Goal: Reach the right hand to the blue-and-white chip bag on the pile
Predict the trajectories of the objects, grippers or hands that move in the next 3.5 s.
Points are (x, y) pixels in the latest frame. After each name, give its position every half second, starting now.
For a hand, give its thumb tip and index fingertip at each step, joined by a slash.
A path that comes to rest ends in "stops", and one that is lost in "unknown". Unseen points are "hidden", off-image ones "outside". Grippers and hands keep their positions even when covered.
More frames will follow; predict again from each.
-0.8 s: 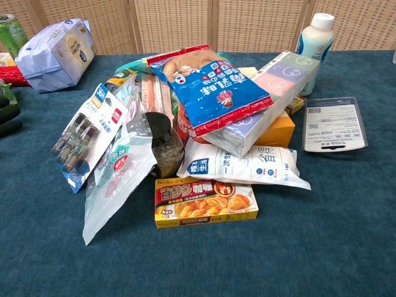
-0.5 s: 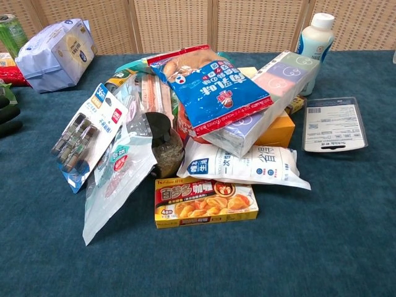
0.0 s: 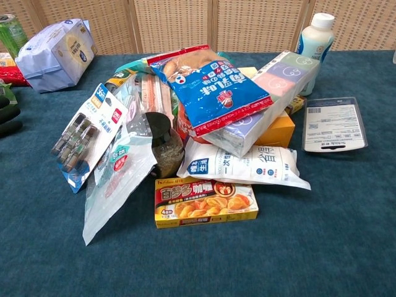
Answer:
right robot hand: outside outside (324, 44)/(334, 0) (251, 79)/(255, 19) (219, 87)/(227, 28) (200, 94)/(210, 37) (204, 87)/(216, 45) (211, 71)/(225, 49)

